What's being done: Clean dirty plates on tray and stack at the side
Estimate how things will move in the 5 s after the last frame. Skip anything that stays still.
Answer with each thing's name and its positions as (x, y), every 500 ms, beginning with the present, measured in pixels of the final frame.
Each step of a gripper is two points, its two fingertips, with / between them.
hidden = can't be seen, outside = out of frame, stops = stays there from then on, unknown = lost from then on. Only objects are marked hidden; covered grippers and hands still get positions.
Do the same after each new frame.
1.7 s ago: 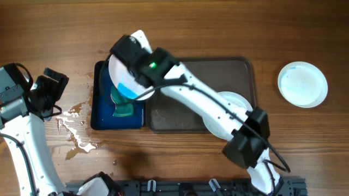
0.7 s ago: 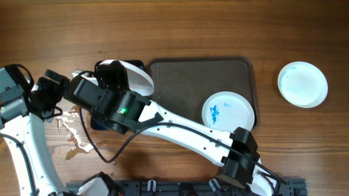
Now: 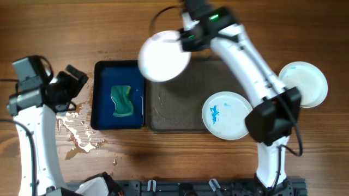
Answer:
white plate: (164, 56) (244, 73) (307, 86) (303, 84) stops
pale blue plate: (228, 115) (228, 115) (228, 115) (228, 115) (228, 115) (227, 115) (227, 115) (223, 107) (209, 105) (205, 106) (203, 107)
robot's left gripper: (69, 99)/(84, 76) (89, 93)/(107, 73) (88, 91)/(106, 72) (91, 91)/(109, 72) (91, 90)/(109, 71) (91, 90)/(109, 71) (91, 90)/(109, 71) (91, 90)/(109, 71) (103, 89)/(116, 81) (117, 101)/(129, 96) (123, 102)/(124, 102)
robot's right gripper: (187, 46)/(187, 45) (310, 68)/(310, 68) (318, 96)/(321, 101) (280, 74)/(290, 81) (250, 114)/(264, 124) (236, 120)/(247, 127) (245, 121)/(259, 129) (243, 121)/(246, 123) (234, 111)/(234, 111) (225, 113)/(225, 113) (225, 113)/(225, 113)

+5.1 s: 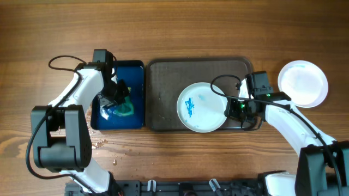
pale blue plate: (202, 107) (202, 108) (202, 108) (202, 108) (202, 107) (195, 105) (185, 105) (182, 105) stops
green sponge: (123, 102) (119, 92) (114, 76) (130, 90) (166, 91) (190, 100) (174, 102) (181, 105) (183, 103) (177, 104) (194, 108)
robot's left gripper: (124, 102)/(124, 102) (117, 92)/(117, 92) (115, 76)/(115, 76) (118, 89)/(118, 89) (152, 86)/(152, 85) (190, 99)/(190, 99) (175, 105)/(175, 105) (175, 102)/(175, 102) (184, 102)/(184, 102) (169, 106)/(169, 106) (192, 111)/(192, 111)
robot's right gripper: (225, 113)/(225, 113) (225, 114)/(226, 114) (225, 114)/(226, 114) (225, 114)/(226, 114) (225, 114)/(225, 114) (216, 110)/(216, 110) (205, 109)/(205, 109) (204, 110)/(205, 110) (205, 111)/(205, 111) stops

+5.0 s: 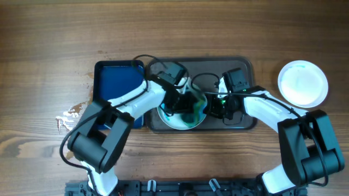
pale blue plate: (182, 106) (182, 107) (182, 107) (182, 107) (183, 107) (187, 111) (195, 104) (189, 96) (166, 96) (138, 89) (123, 79)
green sponge: (194, 108) (175, 104) (171, 93) (156, 91) (129, 95) (116, 97) stops
robot's left gripper: (192, 111)/(192, 111) (162, 102)/(162, 102) (172, 100)/(172, 100) (125, 87)/(125, 87) (109, 101)/(125, 94) (111, 90)/(134, 79) (108, 82)/(133, 72) (87, 80)/(110, 65) (79, 79)/(100, 61) (62, 91)/(78, 69) (62, 91)/(78, 69)
robot's right gripper: (205, 113)/(205, 113) (204, 113)/(205, 113) (205, 114)/(205, 114) (205, 114)/(205, 114) (205, 114)/(205, 114) (205, 115)/(206, 115) (222, 101)/(222, 101) (213, 89)/(214, 89) (191, 87)/(191, 87) (159, 69)/(160, 69) (137, 61)/(137, 60)

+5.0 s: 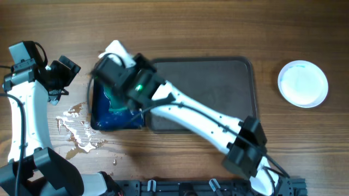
pale blue plate: (123, 79) (113, 81) (116, 78) (127, 82) (176, 56) (257, 69) (297, 81) (303, 85) stops
robot's left gripper: (62, 91)/(78, 69) (63, 93)/(78, 71) (63, 94)/(78, 71) (63, 94)/(78, 72) (77, 89)/(94, 69) (92, 83)/(111, 66) (92, 84)/(111, 66) (92, 85)/(112, 67) (92, 84)/(112, 67) (104, 80)/(128, 70) (123, 66)/(154, 71)
robot's right gripper: (137, 61)/(137, 60) (111, 65)/(111, 65) (111, 63)/(111, 63) (132, 69)/(132, 69) (219, 40)/(220, 40) (303, 67)/(303, 67) (315, 105)/(315, 106) (316, 103)/(316, 103) (308, 93)/(310, 98) (258, 59)/(270, 62) (234, 74)/(254, 66)

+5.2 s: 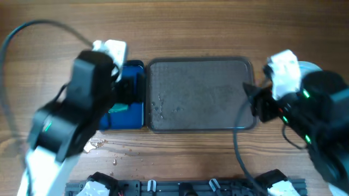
robot's left gripper: (107, 71)/(142, 77) (63, 119)/(104, 125) (64, 123)/(104, 128) (64, 123)/(104, 128) (65, 128)/(105, 134) (49, 83)/(92, 85) (84, 95)/(118, 104) (93, 94)/(124, 105) (94, 95)/(121, 104) (108, 105)/(130, 105) (108, 105)/(130, 106)
robot's right gripper: (246, 86)/(268, 76) (256, 110)/(294, 96) stops

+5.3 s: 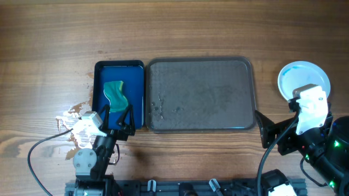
robot's right gripper: (256, 112)/(294, 98) (256, 112)/(294, 98) (266, 114)/(307, 101) (244, 106)/(273, 96) (240, 104)/(266, 96) (240, 105)/(266, 98) (240, 106)/(268, 97) stops

